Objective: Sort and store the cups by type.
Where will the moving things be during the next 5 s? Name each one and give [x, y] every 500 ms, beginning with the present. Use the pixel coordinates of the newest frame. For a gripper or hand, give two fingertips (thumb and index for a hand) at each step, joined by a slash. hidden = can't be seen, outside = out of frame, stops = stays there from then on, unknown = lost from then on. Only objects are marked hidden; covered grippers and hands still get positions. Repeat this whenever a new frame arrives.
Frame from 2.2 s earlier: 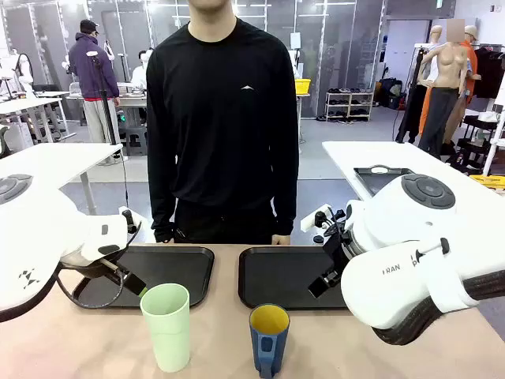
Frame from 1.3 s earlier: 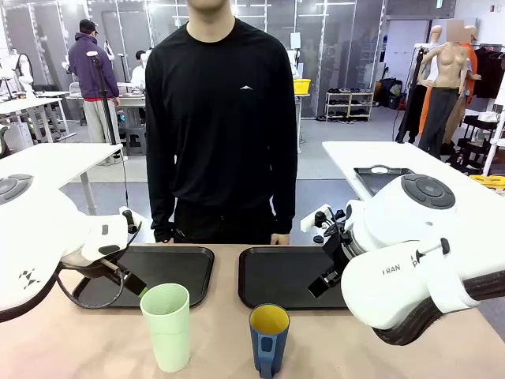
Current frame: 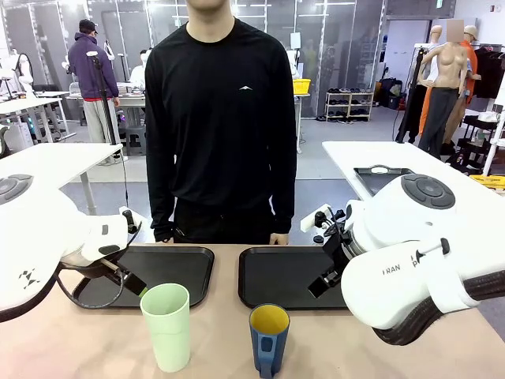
robot's left gripper: [142, 292]/[118, 274] [142, 292]/[118, 274] [136, 284]/[110, 266] [132, 242]/[103, 221] [130, 215]/[99, 190] [129, 218]/[98, 192] [127, 218]/[96, 193] [124, 225]/[93, 202] [109, 251]/[80, 233] [93, 265]/[62, 251] [81, 267]/[49, 255]
robot's right gripper: [341, 273]/[314, 292] [341, 273]/[314, 292] [345, 264]/[318, 284] [359, 223]/[324, 246] [375, 190]/[335, 219] [376, 190]/[335, 219] [372, 196]/[332, 225] [369, 207]/[331, 233] [369, 234]/[334, 251] [372, 254]/[338, 266] [378, 256]/[343, 265]

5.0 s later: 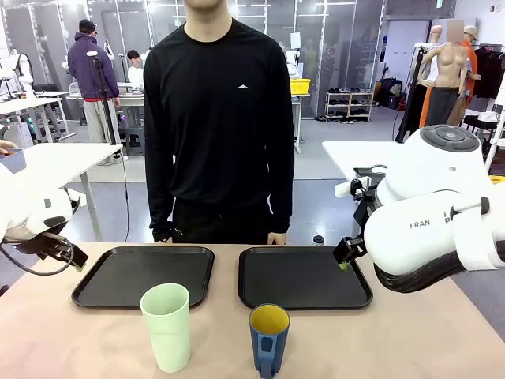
hand on the left: [170, 251]/[166, 258] [170, 251]/[166, 258] [170, 248]/[164, 256] [175, 238]/[166, 255] [181, 227]/[169, 256] [178, 226]/[167, 256] [174, 226]/[166, 256] [177, 231]/[166, 263] [179, 230]/[168, 261] stops
hand on the right: [270, 246]/[276, 253] [270, 246]/[276, 253] [270, 246]/[276, 253] [268, 245]/[274, 251] [265, 243]/[271, 249] [266, 241]/[270, 246] [266, 239]/[268, 244] [267, 245]/[273, 250] [268, 246]/[274, 252] stops
robot's left gripper: [81, 267]/[49, 255] [80, 269]/[49, 257] [80, 269]/[48, 257] [80, 269]/[49, 257] [80, 269]/[49, 257] [80, 269]/[49, 257] [80, 269]/[49, 257] [80, 269]/[49, 257] [66, 281]/[40, 264] [41, 289]/[20, 269] [59, 287]/[47, 264]

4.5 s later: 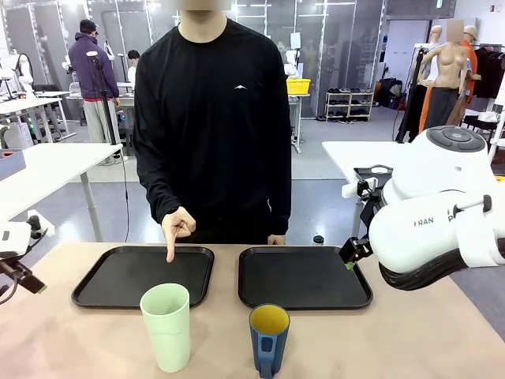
robot's left gripper: [41, 289]/[20, 269] [59, 287]/[47, 264] [58, 290]/[46, 266] [21, 310]/[21, 280] [25, 317]/[30, 286] [15, 325]/[27, 292] outside outside/[9, 331] [23, 337]/[45, 299] [44, 314]/[58, 283] [46, 314]/[61, 284]

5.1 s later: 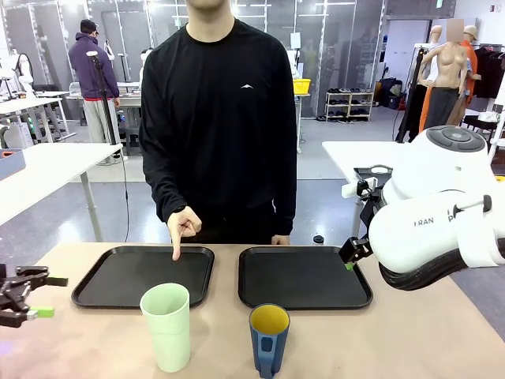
hand on the left: [186, 228]/[175, 260] [186, 227]/[175, 259] [187, 227]/[176, 258] [187, 227]/[177, 258] [186, 227]/[176, 258] [187, 227]/[177, 257] [187, 227]/[178, 257] [189, 227]/[178, 257] [189, 226]/[179, 257] [189, 226]/[179, 256] [189, 225]/[192, 238]
robot's left gripper: [54, 313]/[68, 283] [93, 310]/[107, 281] [107, 314]/[122, 286] [106, 318]/[121, 289] [120, 334]/[138, 304] [140, 342]/[160, 312] [155, 338]/[174, 308] [161, 343]/[182, 312] [168, 348]/[190, 317] [175, 349]/[194, 321] [185, 342]/[193, 330]

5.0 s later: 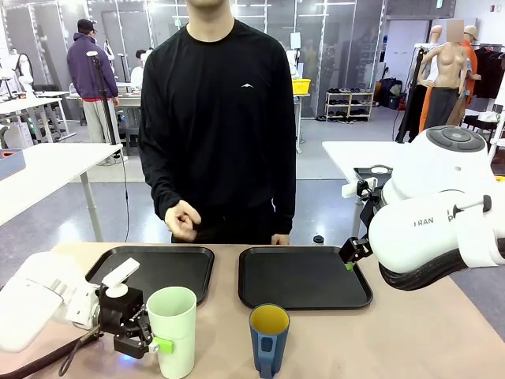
light green cup: [174, 331] [156, 320] [130, 305] [116, 298] stops
hand on the left: [189, 225]/[192, 238] [174, 237]/[169, 245] [168, 246]/[162, 252] [168, 249]/[163, 256] [168, 249]/[163, 256] [162, 249]/[157, 256] [157, 247]/[152, 255] [200, 228]/[203, 241] [255, 205]/[267, 224] [256, 210]/[269, 232] [256, 215]/[270, 240]
hand on the right: [274, 246]/[279, 253] [270, 248]/[277, 255] [269, 248]/[275, 255] [268, 247]/[274, 254] [267, 247]/[274, 253] [262, 243]/[268, 248] [262, 239]/[265, 244] [261, 238]/[263, 242] [259, 237]/[261, 242] [261, 238]/[263, 243] [262, 239]/[265, 244]
robot's left gripper: [185, 342]/[193, 330] [167, 340]/[187, 312] [129, 325]/[149, 294] [117, 317]/[137, 285] stops

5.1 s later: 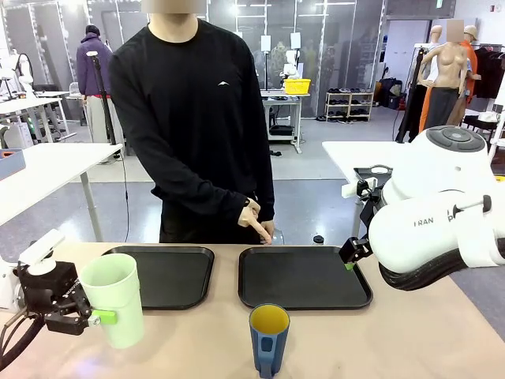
light green cup: [114, 299] [114, 299] [114, 299] [139, 273] [171, 257] [175, 257] [175, 257] [216, 246] [242, 245] [268, 243] [294, 242]
robot's left gripper: [118, 319]/[138, 287] [118, 319]/[138, 287] [118, 318]/[138, 287] [142, 289]/[158, 261] [183, 272]/[195, 247] [181, 272]/[192, 248] [181, 272]/[192, 248] [224, 262]/[234, 238] [266, 254]/[273, 233] [294, 249]/[295, 229] [303, 253]/[304, 234]

